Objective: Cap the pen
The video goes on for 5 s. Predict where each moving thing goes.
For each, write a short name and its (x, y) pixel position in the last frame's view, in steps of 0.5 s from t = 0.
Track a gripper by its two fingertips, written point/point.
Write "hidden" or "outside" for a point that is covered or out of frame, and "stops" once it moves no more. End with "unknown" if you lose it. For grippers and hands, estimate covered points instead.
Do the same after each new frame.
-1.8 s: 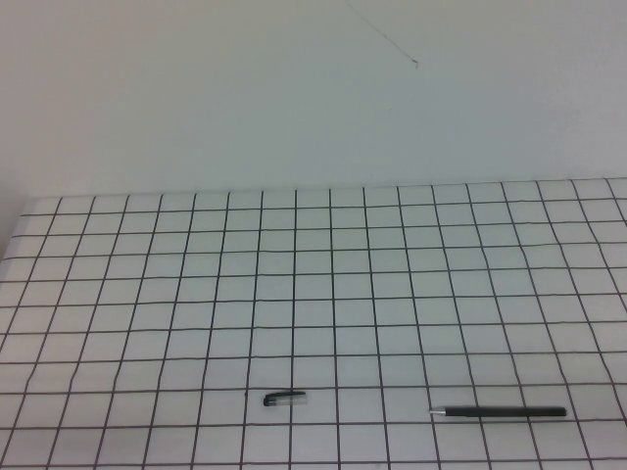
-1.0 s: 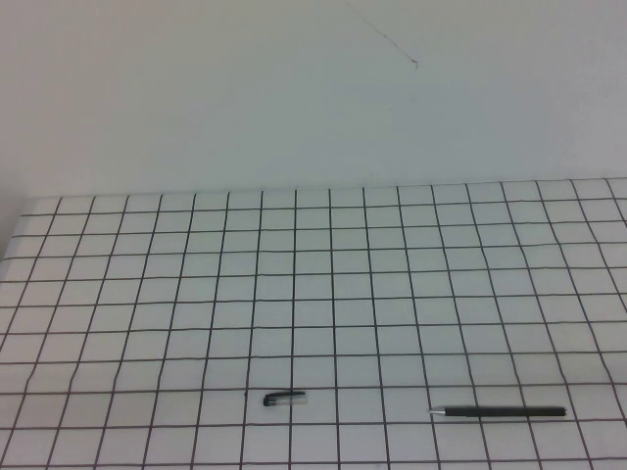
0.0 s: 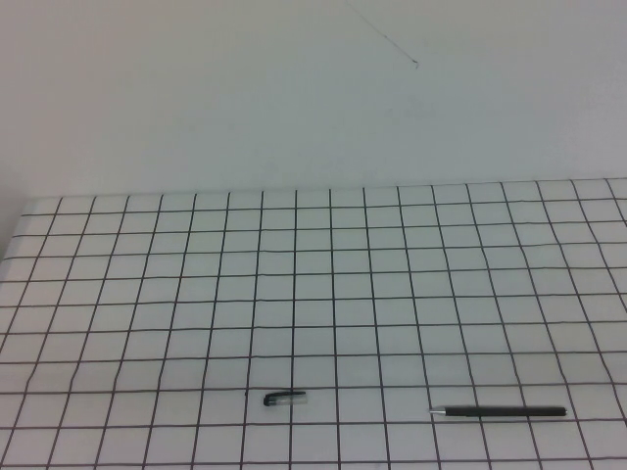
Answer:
black pen: (499, 411) (499, 411) (499, 411) (499, 411) (499, 411) (498, 406) (501, 405) (487, 419) (461, 415) (442, 426) (429, 446)
clear pen cap with black clip: (285, 399) (285, 399) (285, 399) (285, 399) (285, 399) (286, 393) (289, 387) (289, 385) (288, 386) (288, 386) (280, 393)
left gripper: outside (94, 425)/(102, 436) (100, 429)/(109, 440) (107, 433)/(115, 444) (109, 432)/(119, 443) stops
right gripper: outside outside outside outside (545, 398)/(549, 425) (544, 395)/(547, 420) (549, 401)/(550, 417) (537, 419)/(537, 432) (509, 417)/(508, 430) (491, 429)/(490, 443) (478, 451)/(476, 464)

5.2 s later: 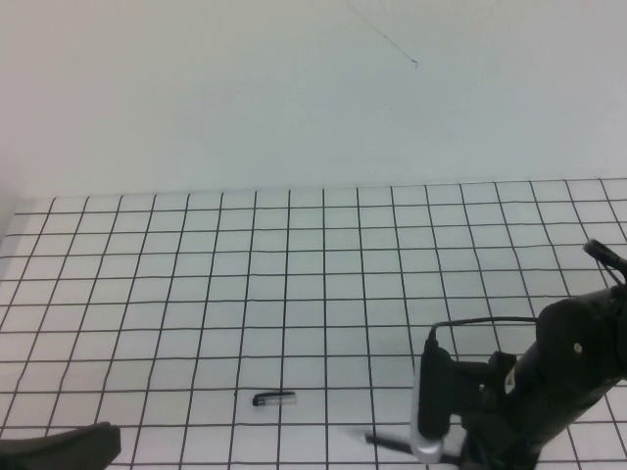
black pen: (424, 450) (480, 456) (536, 462) hidden hidden hidden hidden hidden hidden hidden hidden
clear pen cap with black clip: (274, 399) (275, 398) (275, 398) (275, 398) (275, 398) (275, 398) (275, 398) (278, 388) (285, 365) (292, 342) (296, 328)
left gripper: (110, 427)/(119, 438) (143, 366)/(145, 377) (176, 305)/(172, 317) (220, 329)/(217, 343) (265, 354)/(262, 369) (280, 371)/(279, 385) (277, 383)/(276, 396) (277, 381)/(276, 394) (283, 358)/(281, 371) (288, 335)/(286, 349) (328, 315)/(325, 329)

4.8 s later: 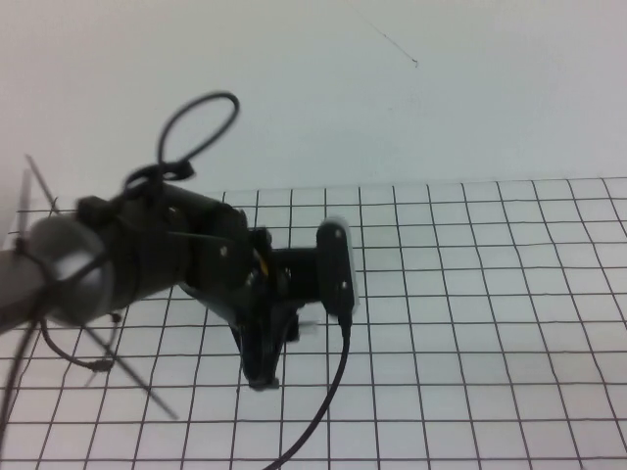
black pen: hidden hidden hidden (515, 468) (519, 468) (523, 468) (525, 468) (524, 468) (523, 468) (531, 444) (546, 404)
clear pen cap with black clip: (296, 328) hidden hidden (444, 378) (453, 391) (458, 399) (458, 400) (472, 413) (486, 426) (500, 401) (513, 352)
left gripper: (291, 321)/(289, 336) (384, 305)/(378, 320) (433, 328)/(423, 346) (448, 361)/(434, 383) (454, 374)/(440, 397) (458, 380)/(443, 404) (459, 380)/(444, 405) (472, 393)/(457, 416) (486, 405)/(470, 428) (462, 384)/(445, 416) (413, 341)/(394, 388)

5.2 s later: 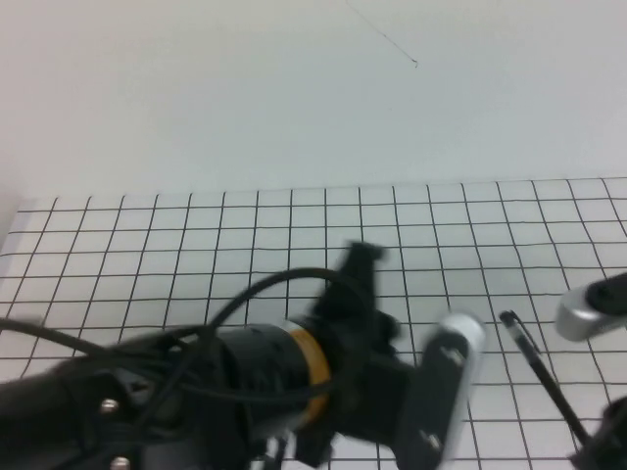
black pen: (552, 388) (445, 328) (415, 340) (417, 354) stops
clear pen cap with black clip: (518, 333) (430, 284) (403, 298) (405, 313) stops
left gripper: (394, 323)/(374, 377) (220, 274)/(235, 342) (131, 279)/(157, 350) (85, 311)/(118, 384) (56, 338)/(87, 401) (36, 337)/(59, 375) (16, 336)/(31, 350) (11, 336)/(25, 345) (10, 337)/(24, 346) (10, 337)/(24, 346) outside
right gripper: (594, 444)/(580, 455) (466, 367)/(452, 374) (432, 369)/(418, 373) (471, 311)/(450, 318) (509, 245)/(482, 255) outside outside outside outside outside outside

